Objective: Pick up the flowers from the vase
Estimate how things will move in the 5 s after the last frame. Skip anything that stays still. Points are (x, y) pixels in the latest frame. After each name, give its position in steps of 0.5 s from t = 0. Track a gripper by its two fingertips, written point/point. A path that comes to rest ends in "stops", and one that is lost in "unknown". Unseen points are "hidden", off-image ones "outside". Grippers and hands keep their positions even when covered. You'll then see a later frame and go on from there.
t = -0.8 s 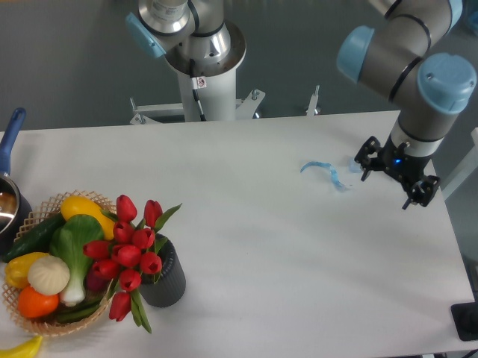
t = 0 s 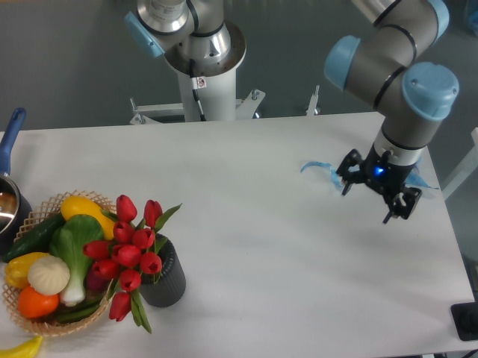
red tulip bouquet: (131, 256) (131, 256) (131, 256) (129, 257) (128, 258) (126, 260) (127, 257) (134, 248) (162, 234) (211, 238) (261, 242)
gripper: (385, 214)/(348, 188) (309, 237)/(270, 209) (271, 239)/(234, 206) (200, 261)/(171, 222) (169, 268)/(143, 227) (143, 262)/(136, 249) (141, 260)/(141, 260) (139, 241)/(139, 241) (156, 224)/(156, 224) (187, 213)/(187, 213) (266, 242)/(266, 242)

